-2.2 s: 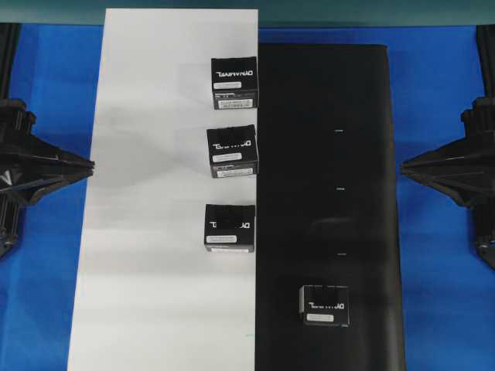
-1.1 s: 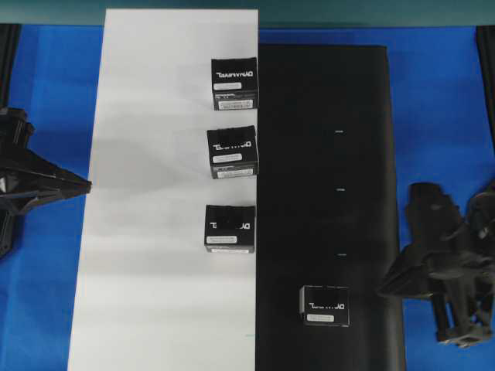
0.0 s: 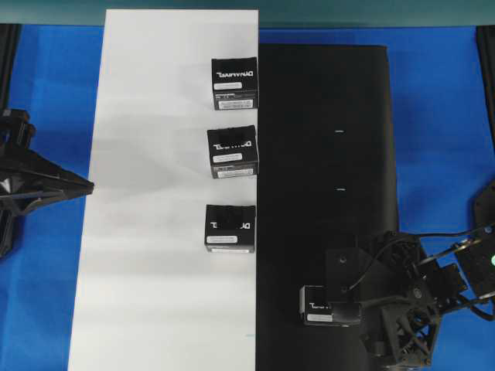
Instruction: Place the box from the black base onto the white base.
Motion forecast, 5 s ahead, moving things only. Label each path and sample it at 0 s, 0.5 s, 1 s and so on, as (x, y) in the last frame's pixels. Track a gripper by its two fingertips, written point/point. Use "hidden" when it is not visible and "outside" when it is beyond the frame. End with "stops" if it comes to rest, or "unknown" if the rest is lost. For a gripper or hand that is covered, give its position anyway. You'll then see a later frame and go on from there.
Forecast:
black Dynamixel box: (324, 306) (324, 306) (324, 306) (325, 304) (326, 301) (329, 298) (292, 308) (249, 311) (237, 310) (225, 308) (227, 309)
robot's right gripper: (363, 346)/(359, 285) (348, 340)/(346, 280) (329, 338)/(328, 280) (325, 338)/(325, 281) (330, 322)/(330, 291) (335, 324)/(335, 289) (304, 334)/(303, 294) (255, 343)/(257, 300) (231, 337)/(234, 298) (230, 336)/(233, 298) (236, 344)/(241, 286)

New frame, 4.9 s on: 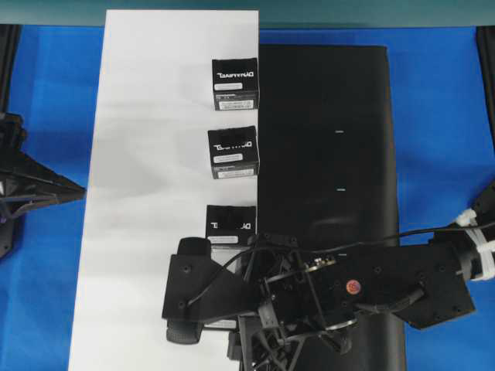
black Dynamixel box: (227, 308) (229, 310) (229, 305) (228, 299) stops
robot's right gripper: (235, 338)/(239, 291) (235, 350)/(238, 281) (258, 315)/(260, 239) (321, 312)/(316, 234) (401, 293)/(384, 220) (469, 253)/(448, 183) (489, 237)/(469, 170) stops

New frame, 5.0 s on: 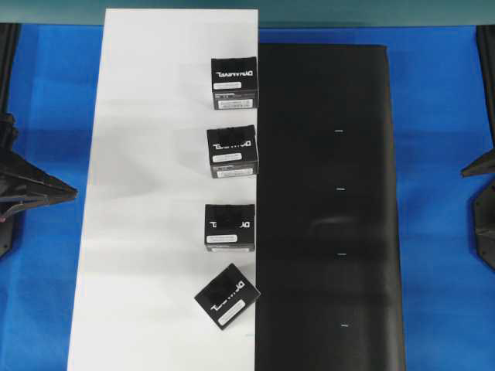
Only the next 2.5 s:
robot's left gripper: (74, 189)/(74, 189) (64, 186)/(64, 186) (64, 186)/(64, 186) (63, 185)/(63, 186) (69, 189)/(69, 190) unknown
robot's right gripper: (485, 238)/(467, 172) (483, 240)/(465, 176) (483, 240)/(465, 176) (480, 241)/(463, 178) (479, 245)/(460, 181) unknown

